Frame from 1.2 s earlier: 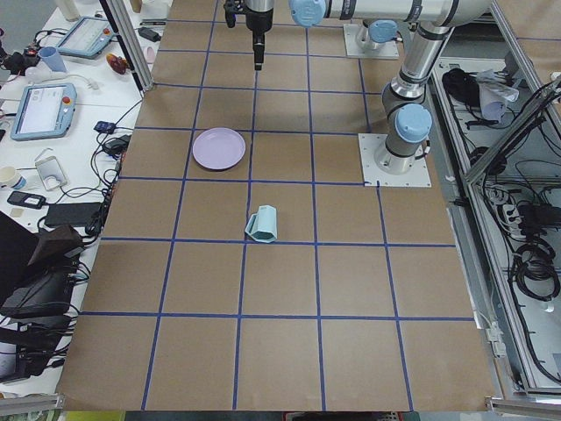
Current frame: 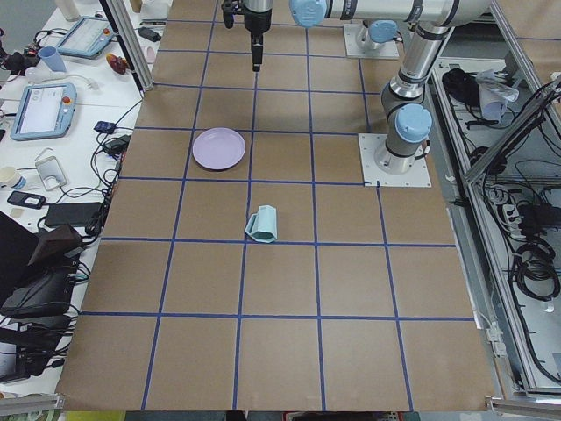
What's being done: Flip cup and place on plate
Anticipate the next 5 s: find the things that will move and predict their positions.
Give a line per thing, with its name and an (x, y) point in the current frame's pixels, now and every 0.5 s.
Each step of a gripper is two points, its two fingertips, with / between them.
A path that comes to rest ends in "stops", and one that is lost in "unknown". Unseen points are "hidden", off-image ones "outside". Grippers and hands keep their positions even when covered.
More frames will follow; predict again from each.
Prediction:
robot's left gripper: (256, 72)/(255, 54) (256, 72)/(255, 54) (255, 76)/(254, 57) (252, 94)/(252, 74) (255, 114)/(252, 92) (258, 134)/(257, 110) (260, 162)/(262, 137) (260, 190)/(262, 163) (257, 213)/(261, 185) (257, 231)/(261, 202) (260, 244)/(265, 215)

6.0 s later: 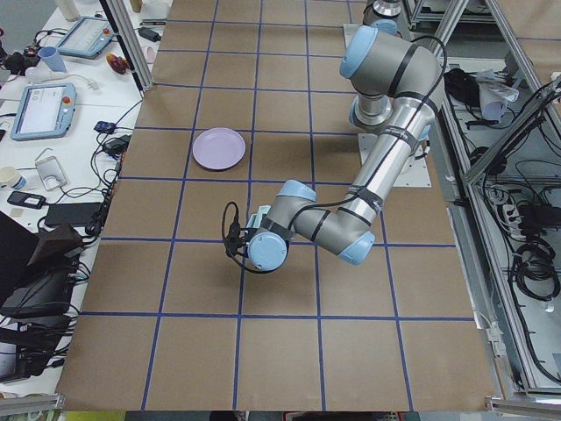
robot's left gripper: (261, 253)/(265, 225) (263, 252)/(265, 225) (262, 246)/(263, 221) (260, 243)/(262, 219) (261, 240)/(262, 218) (263, 237)/(263, 216) (263, 234)/(263, 213) (262, 231)/(264, 210) (262, 228)/(264, 210) (262, 221)/(263, 214) (262, 219)/(263, 215)

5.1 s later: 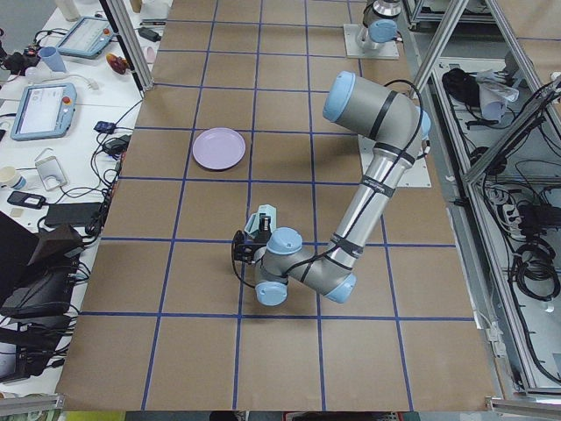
light teal faceted cup: (262, 223) (259, 221) (257, 219) (256, 218) (255, 217) hidden hidden hidden (231, 118) (228, 114) (224, 113)
robot's left gripper: (262, 218)/(263, 214) (261, 215)/(261, 212) (260, 212)/(260, 210) (258, 210)/(258, 208) (259, 207)/(259, 204) (256, 191)/(256, 188) (248, 169)/(249, 167) (240, 139)/(240, 136) (233, 115)/(233, 112) (230, 105)/(229, 102) (227, 106)/(227, 104)

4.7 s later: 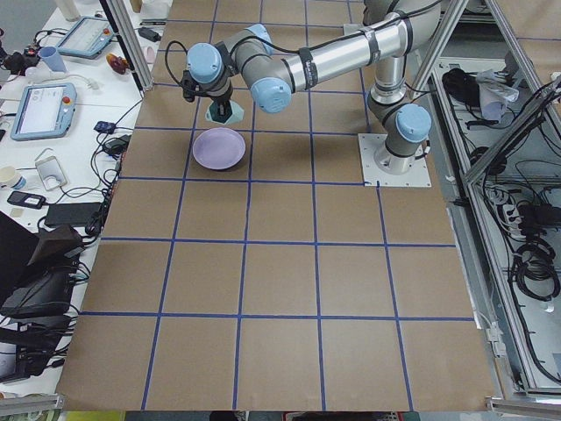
light teal faceted cup: (225, 112) (222, 114) (219, 116) (217, 122) (216, 129) (213, 134) (210, 138) (212, 141) (216, 143) stops
robot's left gripper: (228, 104)/(228, 101) (225, 109)/(225, 106) (223, 111)/(224, 109) (224, 119)/(225, 117) (222, 125)/(223, 123) (218, 128)/(219, 126) (216, 133)/(217, 132) (219, 138)/(220, 136) (221, 139)/(222, 137) (219, 142)/(225, 130) (217, 141)/(226, 125)

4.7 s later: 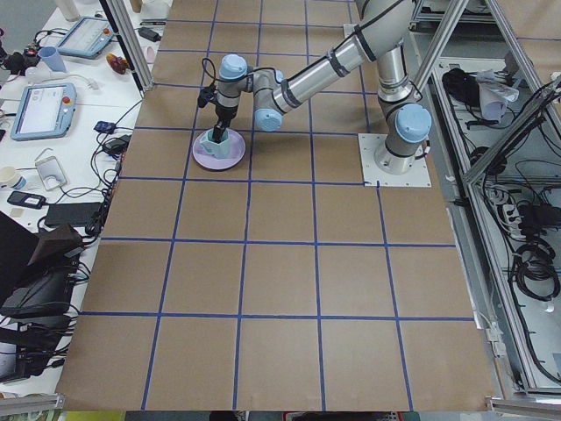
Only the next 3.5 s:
robot's left gripper: (218, 143)/(226, 128) (218, 137)/(226, 122) (222, 127)/(227, 111) (225, 107)/(228, 90) (233, 89)/(236, 71) (247, 76)/(249, 58) (260, 76)/(261, 58) (261, 76)/(260, 58)

